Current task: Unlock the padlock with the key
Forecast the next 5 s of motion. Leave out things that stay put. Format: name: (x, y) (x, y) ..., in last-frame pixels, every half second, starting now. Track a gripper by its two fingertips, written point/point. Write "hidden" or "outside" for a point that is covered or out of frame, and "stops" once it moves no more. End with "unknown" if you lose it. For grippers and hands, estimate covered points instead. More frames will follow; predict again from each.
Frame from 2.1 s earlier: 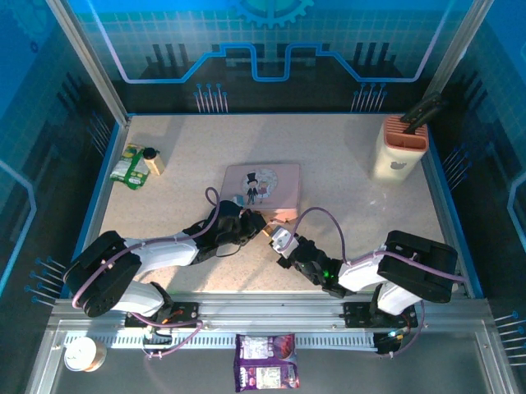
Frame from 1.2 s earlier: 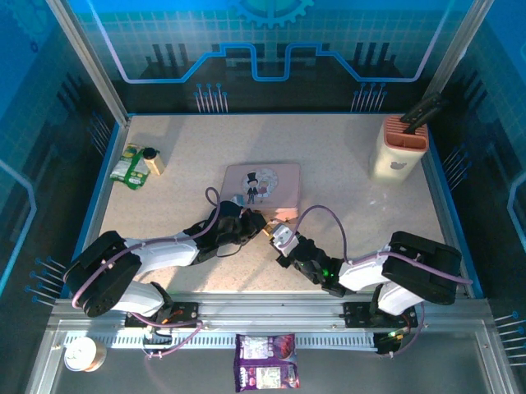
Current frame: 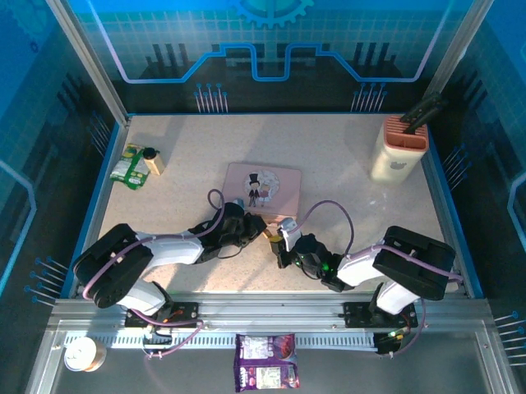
brass padlock: (264, 230) (265, 229) (266, 228) (267, 228) (268, 227) (265, 223) (265, 221) (266, 221) (266, 221) (270, 221) (273, 223)
robot's left gripper: (264, 227)/(266, 225) (264, 227)/(266, 225) (266, 225)/(269, 222) (264, 226)/(269, 221) (262, 227)/(268, 221) (236, 212)/(249, 204) (207, 200)/(223, 192) (220, 189)/(237, 183) (221, 191)/(237, 184) (229, 201)/(243, 194) (231, 207)/(245, 199)
robot's right gripper: (272, 238)/(272, 238) (273, 238)/(273, 238) (274, 237)/(275, 237) (275, 238)/(275, 238) (277, 239)/(278, 239) (276, 237)/(277, 237) (273, 232)/(273, 232) (275, 230)/(279, 230) (276, 227)/(285, 225) (271, 220)/(281, 217) (273, 222)/(279, 220)

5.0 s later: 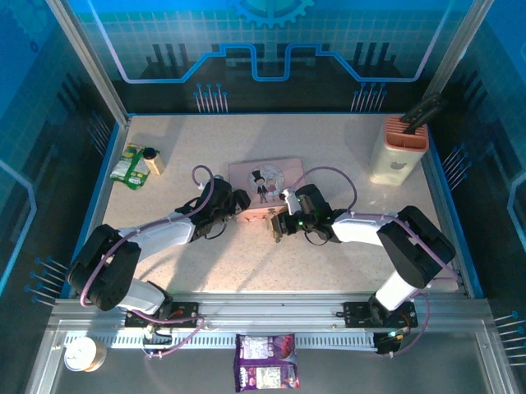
pink tin box: (268, 190) (268, 189) (270, 188) (274, 186) (275, 184) (275, 182) (274, 181) (274, 180) stops
brass padlock: (273, 223) (274, 223) (276, 223) (282, 219) (284, 217) (286, 215) (287, 213) (289, 212) (291, 206) (294, 201) (304, 197)
small metal key: (278, 239) (278, 239) (279, 238) (281, 235) (280, 231) (279, 228) (279, 226) (279, 224) (280, 216) (284, 210) (294, 206)
robot's left gripper: (231, 207)/(245, 199) (231, 208)/(245, 200) (236, 214)/(250, 205) (242, 217)/(256, 208) (246, 217)/(260, 208) (248, 224)/(262, 216) (245, 218)/(261, 209) (247, 209)/(262, 200) (254, 206)/(267, 197) stops
robot's right gripper: (273, 222)/(279, 220) (273, 225)/(277, 223) (276, 223)/(276, 223) (284, 221)/(284, 222) (284, 218)/(284, 219) (286, 209)/(286, 209) (288, 208)/(288, 208) (289, 209)/(290, 209) (293, 202)/(293, 202) (297, 197)/(297, 198) (304, 193)/(304, 194)

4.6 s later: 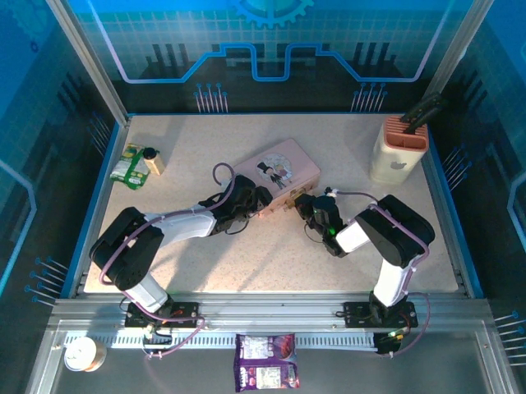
brass padlock: (294, 200) (307, 197) (320, 194) (328, 217) (312, 245) (301, 248) stops
small metal key: (284, 209) (297, 206) (311, 207) (329, 231) (316, 259) (308, 260) stops
robot's left gripper: (254, 206)/(267, 197) (249, 207)/(264, 197) (209, 215)/(229, 207) (198, 214)/(220, 209) (197, 217)/(222, 211) (196, 218)/(221, 212) (186, 215)/(213, 209) (158, 197)/(189, 192) (168, 190)/(197, 190) (168, 182)/(196, 181) (168, 183)/(196, 182)
robot's right gripper: (298, 197)/(299, 197) (307, 193)/(307, 193) (321, 192)/(322, 193) (330, 216)/(330, 216) (313, 242)/(314, 242) (297, 246)/(298, 246) (290, 239)/(308, 233) (330, 193)/(360, 189) (339, 196)/(368, 190) (344, 182)/(372, 180) (345, 182)/(374, 180)

